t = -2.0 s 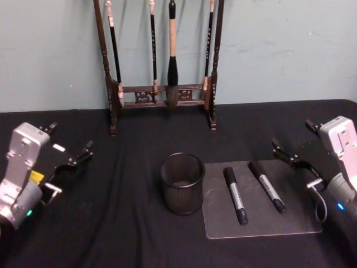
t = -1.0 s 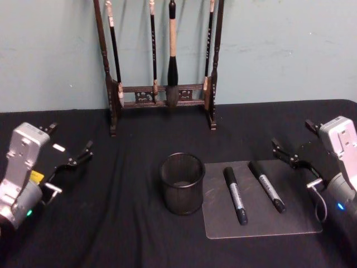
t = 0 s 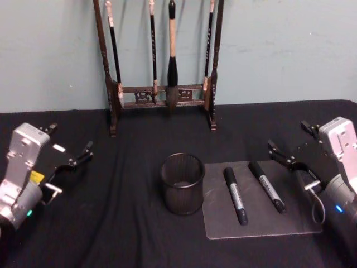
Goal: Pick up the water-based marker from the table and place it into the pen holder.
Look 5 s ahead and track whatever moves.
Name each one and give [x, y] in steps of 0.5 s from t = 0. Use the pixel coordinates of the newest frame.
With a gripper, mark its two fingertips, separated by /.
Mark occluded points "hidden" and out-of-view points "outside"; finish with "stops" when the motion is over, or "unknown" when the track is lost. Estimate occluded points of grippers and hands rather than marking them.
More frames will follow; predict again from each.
robot's right gripper: [271, 143]/[303, 125] [260, 153]/[291, 136] [256, 162]/[285, 145] [246, 175]/[274, 158] [248, 181]/[276, 165] [248, 184]/[275, 169] [248, 186]/[275, 171] [249, 186]/[275, 172] [252, 183]/[271, 173] [259, 180]/[265, 177] [259, 180]/[265, 177]

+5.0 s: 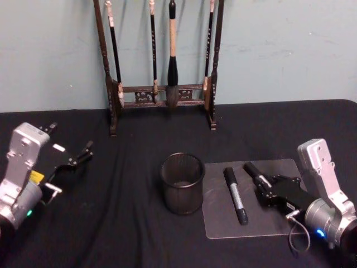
black marker with white label: [267, 185] [266, 180] [266, 174] [266, 168] [266, 161] [253, 145] [226, 141] [199, 139] [181, 139] [170, 139] [168, 140]
robot's right gripper: [259, 180]/[265, 177] [259, 176]/[265, 173] [256, 169]/[262, 166] [259, 160]/[265, 156] [257, 154]/[263, 150] [241, 137]/[247, 133] [213, 133]/[218, 129] [185, 132]/[190, 127] [168, 134]/[173, 129] [158, 134]/[163, 129] [157, 135]/[162, 130]

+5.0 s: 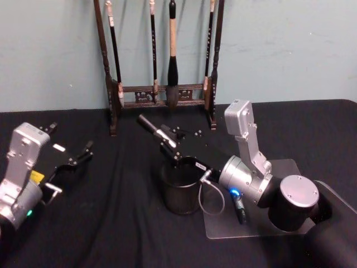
black marker with white label: [168, 140] [177, 178] stops
robot's right gripper: [157, 135]/[162, 130] [151, 138]/[166, 125] [148, 143]/[171, 121] [149, 142]/[173, 121] [161, 138]/[186, 118] [188, 136]/[217, 121] [210, 144]/[240, 131] [220, 156]/[251, 144] [220, 174]/[250, 162] [218, 185]/[246, 172] [216, 188]/[244, 175]

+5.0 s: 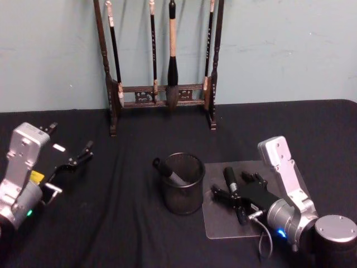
black marker with white label: [236, 195] [236, 195] [236, 195] [237, 194] [238, 193] [238, 193] [240, 186] [245, 174] [247, 169] [243, 160] [234, 149]
robot's right gripper: [216, 188]/[244, 175] [216, 189]/[244, 176] [218, 187]/[241, 177] [225, 184]/[234, 180] [227, 184]/[234, 180] [226, 183]/[233, 180] [228, 175]/[235, 172] [233, 162]/[241, 158] [234, 157]/[242, 153] [230, 148]/[237, 144] [220, 136]/[228, 132]

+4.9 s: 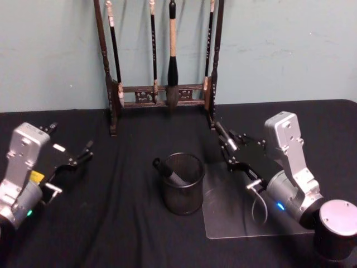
black marker with white label: [237, 151] [223, 142] [205, 136] [190, 135] [181, 137] [172, 139] [180, 164] [182, 170] stops
robot's right gripper: [223, 139]/[230, 135] [209, 130]/[216, 125] [189, 126]/[196, 120] [172, 124]/[179, 119] [161, 128]/[167, 122] [157, 130]/[164, 124] [152, 133]/[168, 119] [147, 138]/[174, 115] [152, 136]/[178, 113] [169, 129]/[198, 109] [198, 128]/[229, 112]

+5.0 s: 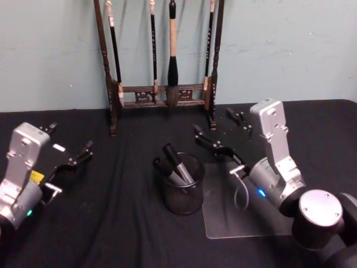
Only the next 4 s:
robot's right gripper: [198, 128]/[229, 112] [215, 136]/[246, 122] [220, 143]/[251, 132] stops

